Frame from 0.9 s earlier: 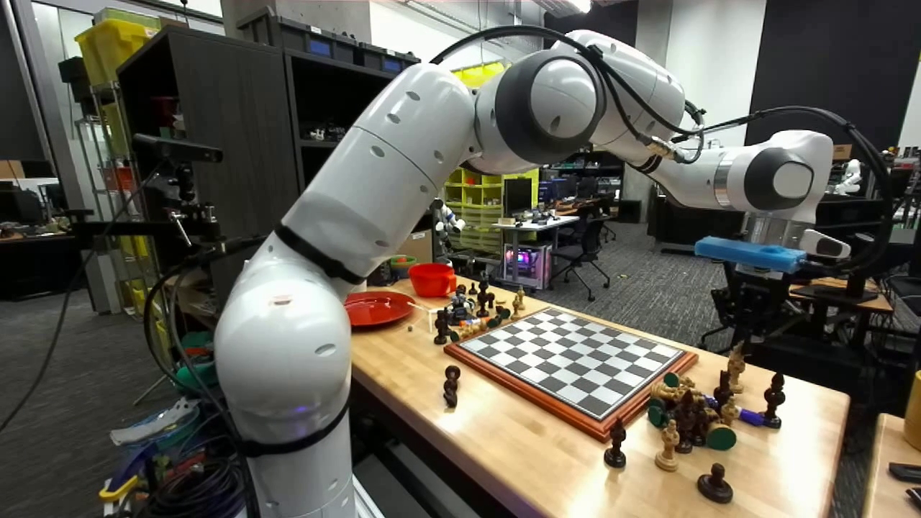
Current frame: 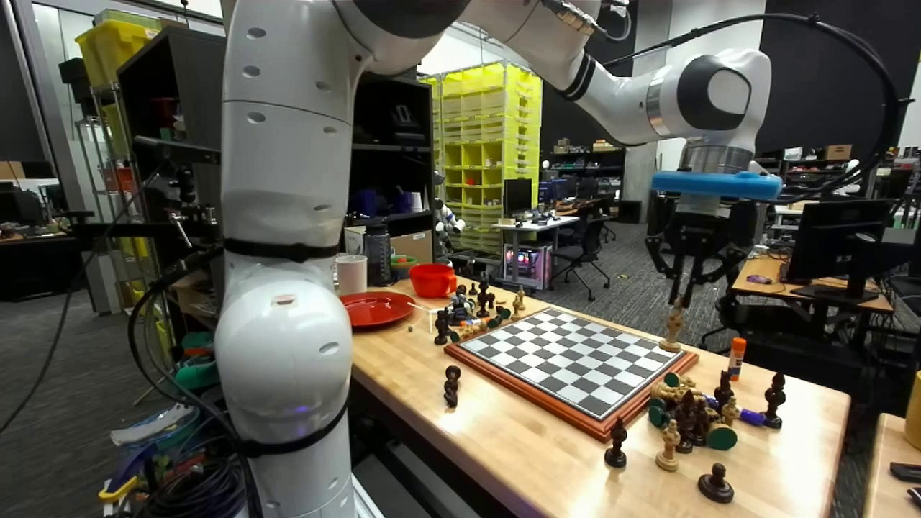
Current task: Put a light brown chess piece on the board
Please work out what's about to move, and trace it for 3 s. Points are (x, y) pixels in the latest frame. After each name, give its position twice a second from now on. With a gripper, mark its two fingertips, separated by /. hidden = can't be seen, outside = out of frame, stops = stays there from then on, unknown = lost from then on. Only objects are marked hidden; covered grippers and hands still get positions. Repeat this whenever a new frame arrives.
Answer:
light brown chess piece: (673, 327) (592, 327) (558, 334) stops
gripper: (683, 308)/(674, 306) (602, 310)/(594, 308) (566, 320)/(559, 318) (559, 326)/(552, 325) (575, 307)/(549, 304) (623, 256)/(569, 251) (669, 229)/(605, 230)

